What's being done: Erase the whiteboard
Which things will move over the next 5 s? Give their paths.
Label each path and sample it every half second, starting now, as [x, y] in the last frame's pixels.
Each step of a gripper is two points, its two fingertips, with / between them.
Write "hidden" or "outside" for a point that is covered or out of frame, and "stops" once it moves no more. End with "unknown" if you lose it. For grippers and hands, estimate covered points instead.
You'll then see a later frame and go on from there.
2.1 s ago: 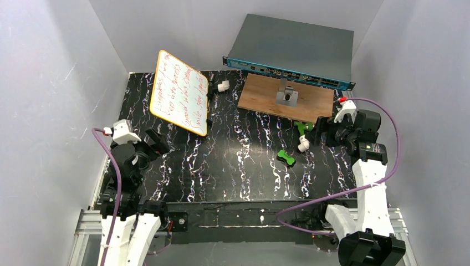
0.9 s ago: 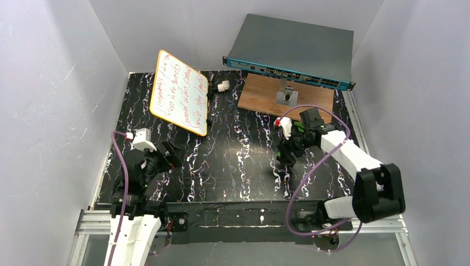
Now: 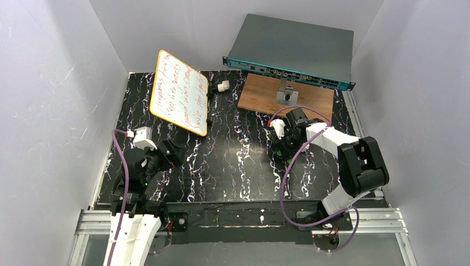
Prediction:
yellow-framed whiteboard: [181, 93] [181, 93] [181, 93] [180, 93] [179, 92] [179, 92] [173, 94] [165, 96] [176, 100] [195, 115] [220, 134]
green eraser: [284, 157] [283, 156] [278, 156] [278, 157] [277, 157] [277, 157] [277, 157] [277, 157] [276, 160] [273, 161] [270, 160]
black wire board stand: [200, 107] [200, 107] [200, 107] [199, 107] [198, 107] [196, 108] [191, 109] [185, 109] hidden hidden [184, 109]
robot's left gripper: [168, 151]/[186, 149] [172, 149]/[189, 144] [175, 136]/[189, 129] [180, 125]/[189, 123] [182, 120]/[188, 119] [184, 117]/[184, 117] [176, 122]/[176, 122] [168, 122]/[168, 122] [175, 126]/[175, 126] [190, 146]/[190, 146] [205, 162]/[205, 162]
robot's right gripper: [284, 159]/[286, 157] [279, 158]/[281, 156] [275, 159]/[276, 156] [274, 159]/[276, 156] [274, 159]/[276, 156] [274, 159]/[276, 157] [274, 159]/[276, 157] [274, 161]/[275, 159] [273, 164]/[273, 161] [277, 163]/[277, 160] [267, 163]/[267, 159]

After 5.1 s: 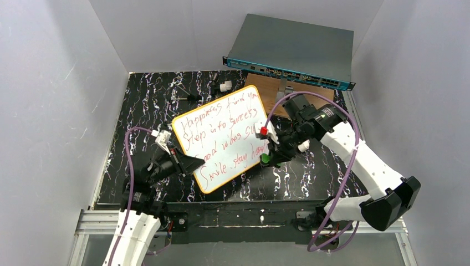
yellow-framed whiteboard: [225, 138] [236, 147] [242, 151] stops
green eraser: [269, 160] [245, 147] [225, 137] [214, 132] [212, 129] [210, 135] [212, 136] [214, 128] [213, 126] [216, 126] [219, 129]
robot's left gripper: [204, 161]/[204, 161] [215, 166]/[215, 166] [219, 165]/[219, 165] stops
robot's right gripper: [269, 164]/[269, 160] [242, 147]/[242, 142] [223, 141]/[223, 136] [215, 131]/[216, 127] [208, 137]/[209, 132] [215, 125]/[216, 121] [209, 134]/[210, 130] [214, 128]/[215, 123] [212, 125]/[214, 121] [216, 125]/[218, 121] [218, 130]/[220, 126]

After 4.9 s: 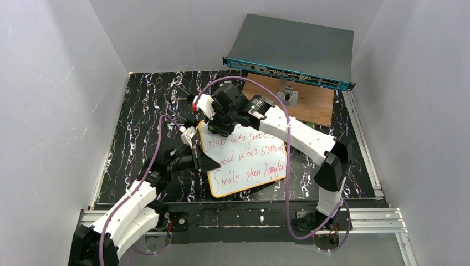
green eraser: [217, 130] [224, 128] [225, 134] [226, 132] [226, 136] [230, 132] [231, 136] [236, 132] [234, 129] [230, 129] [232, 125]
robot's right gripper: [218, 131]/[219, 127] [223, 130]/[225, 126] [223, 137]/[224, 133] [229, 136]/[230, 132] [226, 130]/[227, 126] [231, 141]/[232, 137] [232, 126]/[234, 123] [228, 131]/[230, 127] [234, 135]/[235, 131] [230, 128]/[232, 124] [234, 127]/[236, 124]

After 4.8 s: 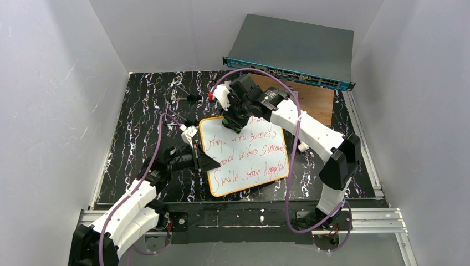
green eraser: [231, 125] [233, 125] [235, 125] [236, 127] [237, 123] [238, 132] [241, 129] [242, 126] [242, 126] [245, 131] [244, 124]
robot's right gripper: [231, 125]/[233, 122] [234, 131]/[235, 128] [232, 123]/[234, 119] [235, 131]/[236, 127] [238, 121]/[240, 117] [236, 135]/[238, 131] [239, 121]/[242, 118] [239, 133]/[240, 129] [245, 124]/[247, 120] [239, 128]/[241, 125] [243, 121]/[245, 118]

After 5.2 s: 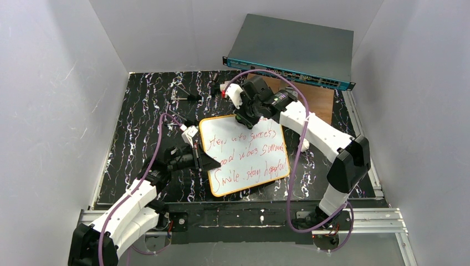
green eraser: [244, 120] [242, 118] [247, 124] [250, 131] [253, 130] [256, 130] [257, 131] [257, 132] [255, 129] [256, 134] [264, 125]
robot's right gripper: [244, 121]/[246, 118] [240, 121]/[242, 118] [249, 123]/[251, 120] [245, 126]/[247, 123] [254, 130]/[256, 127] [251, 134]/[252, 131] [258, 130]/[260, 127] [250, 135]/[252, 132] [255, 130]/[257, 127] [258, 132]/[260, 128] [261, 128]/[263, 124]

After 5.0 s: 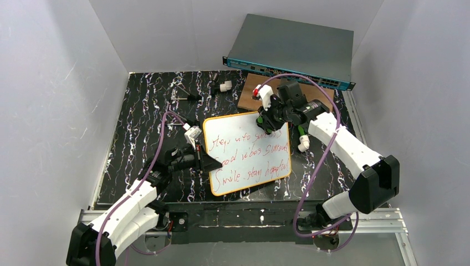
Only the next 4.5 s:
green eraser: [264, 125] [261, 118] [261, 131] [263, 124] [266, 136] [270, 137] [268, 130] [274, 126] [272, 124] [272, 135]
robot's right gripper: [263, 126]/[266, 123] [261, 117]/[263, 114] [261, 133]/[263, 130] [266, 123]/[269, 120] [261, 132]/[263, 128] [269, 138]/[271, 135] [268, 119]/[270, 116] [271, 133]/[273, 130] [275, 124]/[278, 121] [265, 129]/[267, 126]

